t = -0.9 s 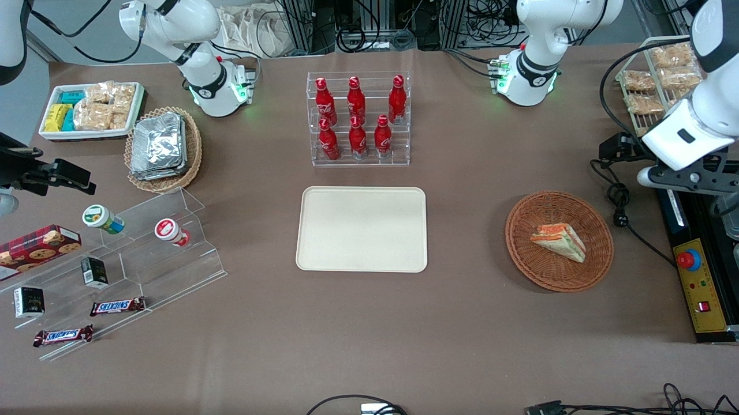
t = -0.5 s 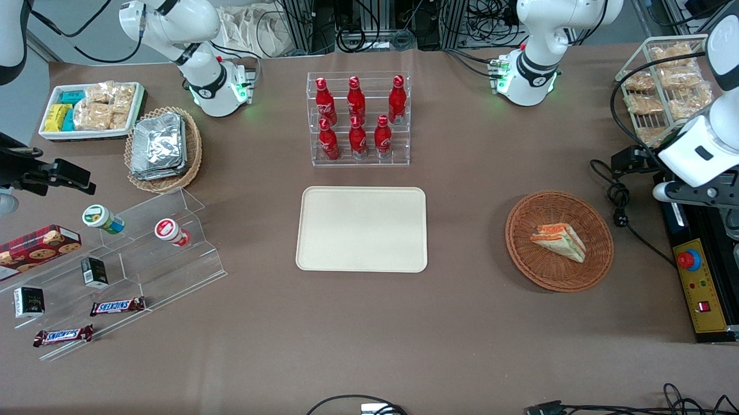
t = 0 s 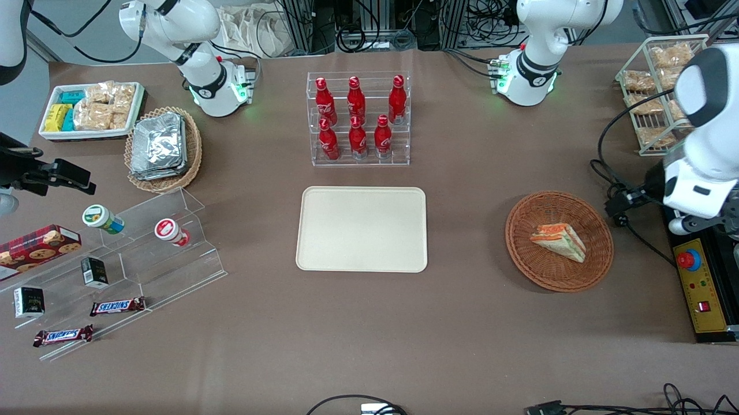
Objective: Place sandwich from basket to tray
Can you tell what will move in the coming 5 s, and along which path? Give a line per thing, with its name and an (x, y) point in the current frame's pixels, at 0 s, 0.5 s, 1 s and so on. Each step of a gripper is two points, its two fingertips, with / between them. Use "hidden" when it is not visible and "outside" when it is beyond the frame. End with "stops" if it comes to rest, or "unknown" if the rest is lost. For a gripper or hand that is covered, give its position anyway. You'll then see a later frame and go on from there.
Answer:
wrapped triangular sandwich: (560, 241) (560, 241) (560, 241) (560, 241) (560, 241) (562, 238) (571, 234) (565, 228) (539, 221) (476, 219) (417, 234)
gripper: (611, 210)/(650, 197) (584, 224)/(599, 196) (573, 234)/(578, 204) (571, 243)/(573, 212) (559, 247)/(563, 218) (563, 244)/(565, 231) (582, 239)/(583, 233) (569, 229)/(572, 222) (544, 219)/(548, 212) (473, 208)/(478, 203) (406, 216)/(412, 214)

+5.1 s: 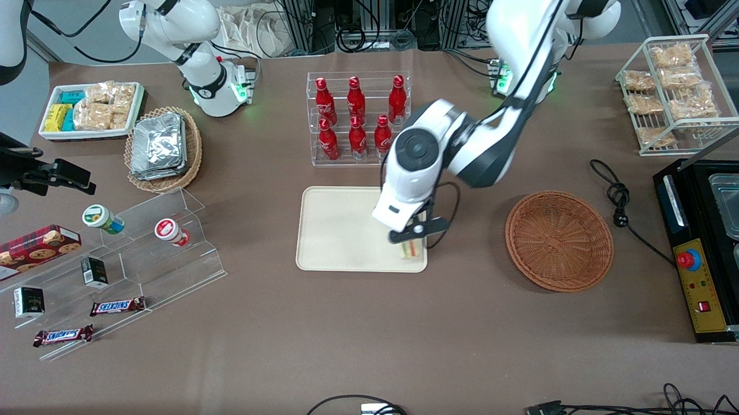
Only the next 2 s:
gripper: (399, 219)/(405, 218) (391, 227)/(397, 227) (390, 228)/(402, 227) (390, 235)/(424, 231) (508, 218)/(549, 209)

